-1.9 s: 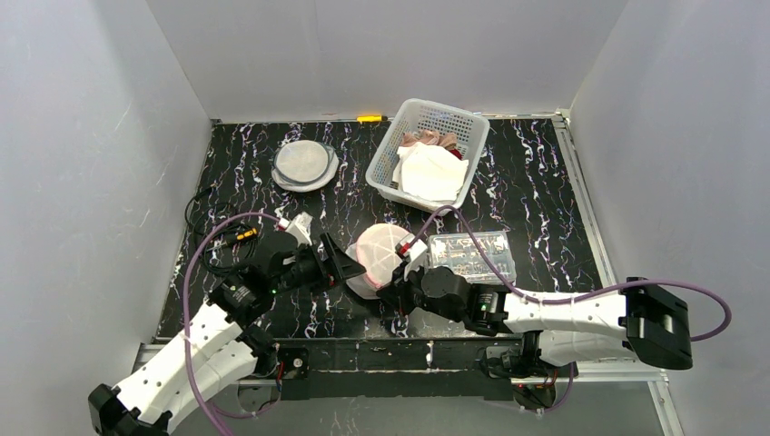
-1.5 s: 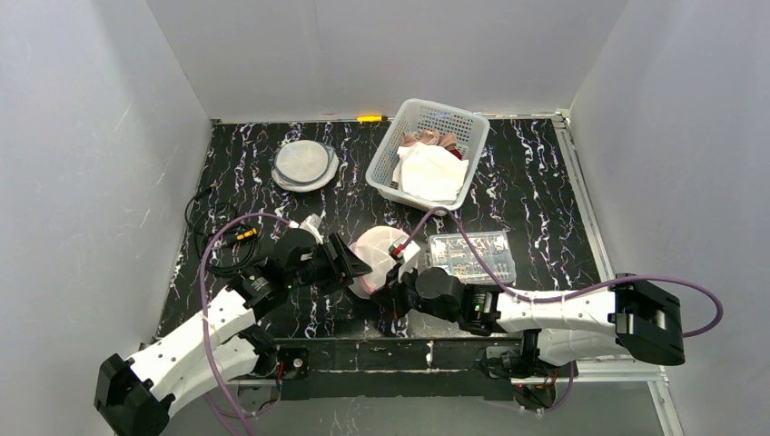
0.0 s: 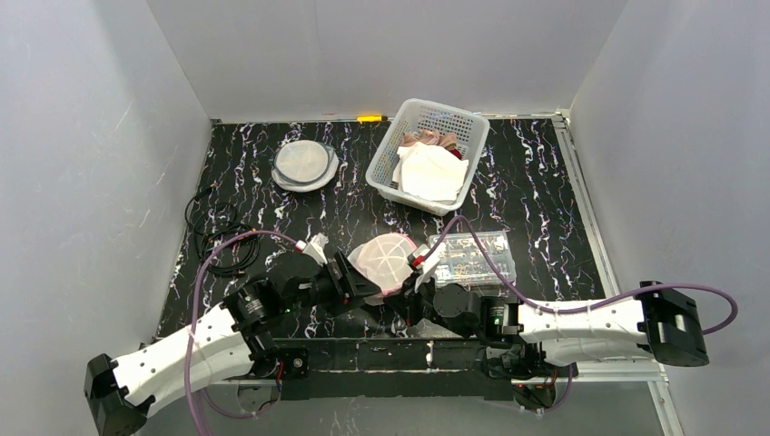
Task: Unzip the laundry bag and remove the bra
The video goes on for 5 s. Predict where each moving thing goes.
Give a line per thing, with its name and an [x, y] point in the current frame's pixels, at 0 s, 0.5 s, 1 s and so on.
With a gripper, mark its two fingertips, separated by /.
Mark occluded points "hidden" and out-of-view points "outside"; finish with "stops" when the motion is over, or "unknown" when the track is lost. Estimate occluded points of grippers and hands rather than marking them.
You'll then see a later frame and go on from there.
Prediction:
robot's left gripper: [365, 300]/[379, 288] [366, 291]/[373, 284] [358, 284]/[359, 283] [357, 274]/[358, 273] [349, 278]/[364, 269] [365, 309]/[385, 295] [365, 293]/[374, 284] [362, 283]/[363, 282] [362, 274]/[364, 273] [375, 264]/[378, 262] [350, 287]/[367, 274]

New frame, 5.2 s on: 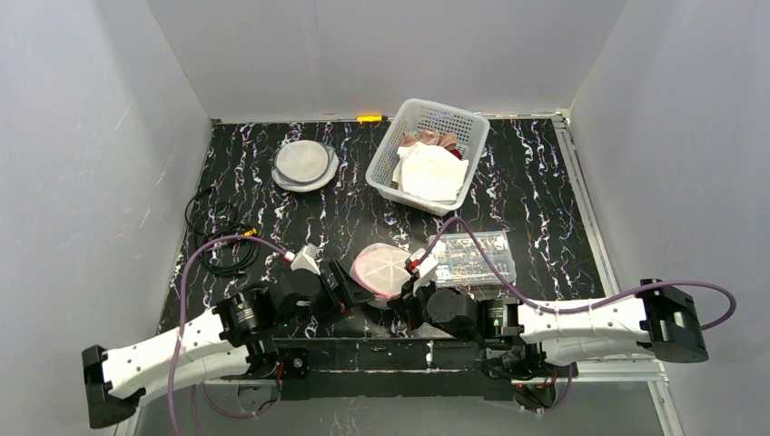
white mesh laundry bag with pink trim: [384, 275] [384, 275] [382, 276] [380, 277] [380, 277] [381, 277] [377, 279] stops
robot's left gripper: [352, 309]/[373, 293] [358, 295]/[375, 281] [364, 286]/[368, 282] [359, 275]/[360, 274] [359, 275]/[360, 274] [356, 276]/[368, 268] [359, 299]/[380, 286] [359, 300]/[377, 283] [356, 292]/[361, 287] [355, 286]/[356, 285] [359, 276]/[360, 275]
robot's right gripper: [388, 301]/[388, 301] [383, 302]/[383, 302] [382, 302]/[382, 302] [386, 299]/[386, 299] [394, 298]/[394, 298] [396, 300]/[396, 300] [384, 303]/[384, 303] [375, 302]/[375, 302] [371, 307]/[371, 307] [381, 303]/[381, 303] [394, 299]/[394, 299]

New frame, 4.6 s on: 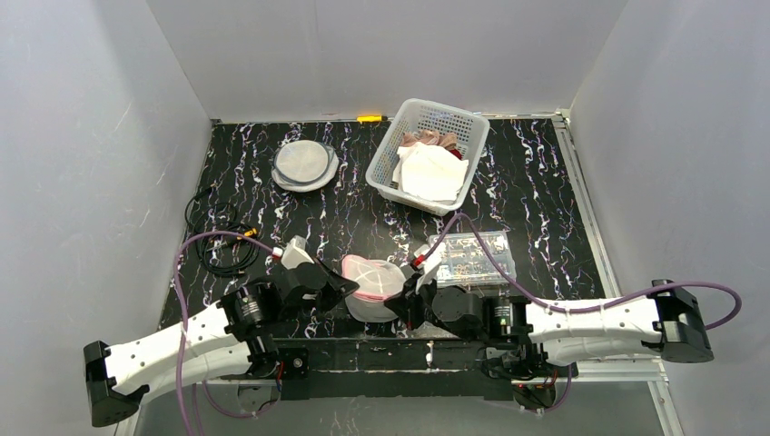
robot's left gripper: [355, 285]/[356, 283] [360, 271]/[361, 270] [353, 272]/[369, 263] [334, 301]/[352, 284] [358, 305]/[379, 289] [365, 290]/[371, 286] [365, 281]/[366, 280] [354, 287]/[364, 278] [357, 307]/[379, 291] [358, 295]/[367, 288] [363, 287]/[364, 286]

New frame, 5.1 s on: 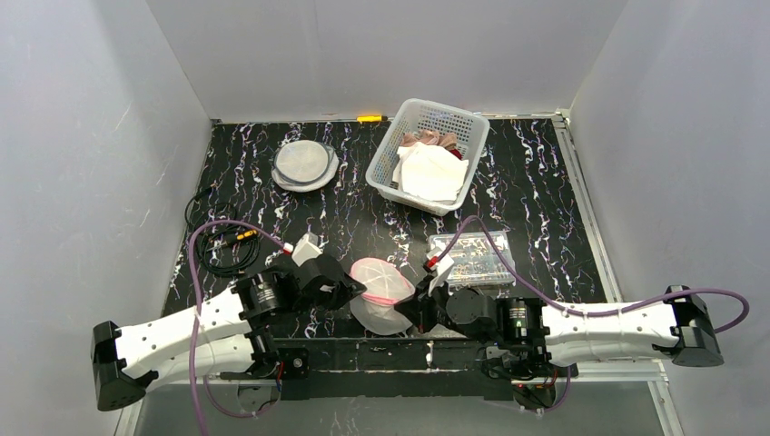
white mesh laundry bag with pink trim: [383, 295] [379, 294] [382, 287] [380, 279] [380, 279] [377, 274] [371, 270] [364, 272] [344, 278] [341, 286] [359, 288]
robot's left gripper: [362, 287]/[363, 286] [357, 289]/[359, 288] [364, 279]/[365, 279] [365, 267]/[365, 267] [365, 270]/[366, 269] [361, 264]/[362, 263] [361, 263]/[362, 262] [348, 275]/[357, 269] [282, 271]/[303, 257] [273, 281]/[297, 269] [303, 294]/[326, 284]
robot's right gripper: [396, 304]/[396, 304] [393, 310]/[406, 301] [385, 311]/[405, 311] [387, 296]/[403, 303] [382, 280]/[396, 293] [378, 281]/[390, 296] [373, 281]/[385, 296] [377, 276]/[377, 276] [333, 258]/[333, 258] [381, 274]/[381, 274] [392, 282]/[406, 273]

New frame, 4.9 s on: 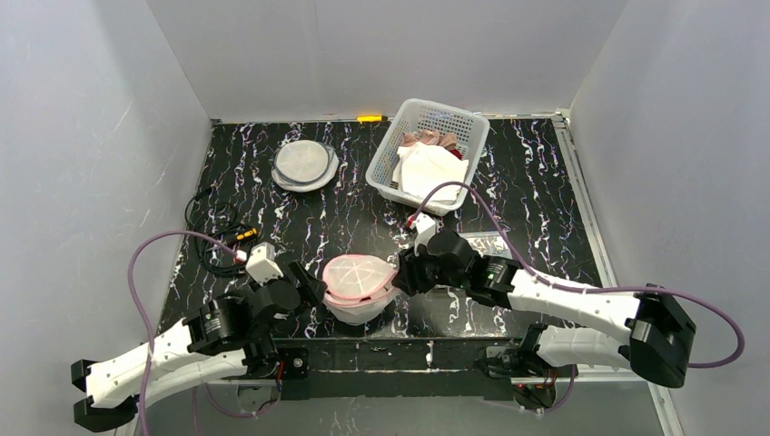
white mesh laundry bag with pink trim: [360, 288] [357, 288] [353, 287] [355, 285] [358, 283] [361, 281] [362, 268] [367, 257] [377, 275] [377, 276] [392, 276]
robot's left gripper: [300, 293]/[325, 283] [315, 297]/[325, 292] [320, 301]/[322, 301] [325, 299]/[326, 299] [324, 300]/[325, 299] [322, 299]/[323, 298] [318, 261]/[319, 261] [318, 273]/[319, 273] [325, 278]/[326, 278] [329, 280]/[330, 280] [330, 291]/[331, 290]
robot's right gripper: [392, 281]/[403, 274] [378, 278]/[397, 263] [353, 295]/[372, 271] [337, 287]/[357, 256] [347, 274]/[356, 262] [363, 260]/[363, 260] [387, 215]/[387, 215] [414, 245]/[414, 245] [425, 251]/[444, 245] [390, 272]/[404, 263] [394, 309]/[405, 297]

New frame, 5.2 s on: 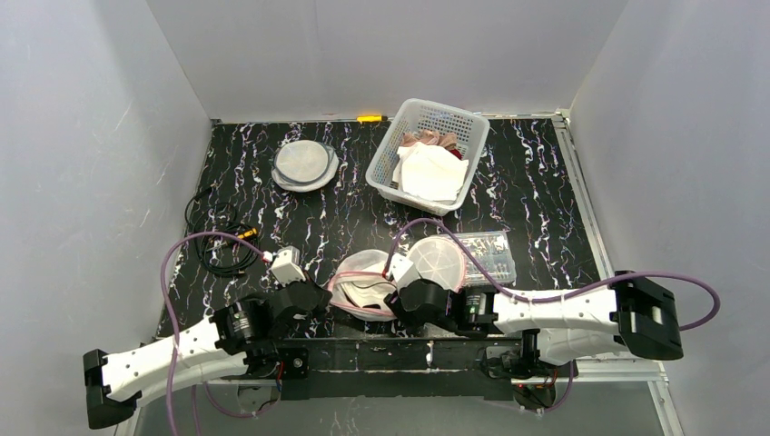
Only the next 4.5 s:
robot's right gripper: [394, 312]/[407, 297] [369, 292]/[386, 275] [348, 301]/[364, 281] [343, 295]/[363, 274] [349, 289]/[355, 282] [356, 283]/[356, 283] [346, 299]/[361, 282] [344, 298]/[360, 279] [361, 287]/[361, 287] [368, 290]/[368, 290]

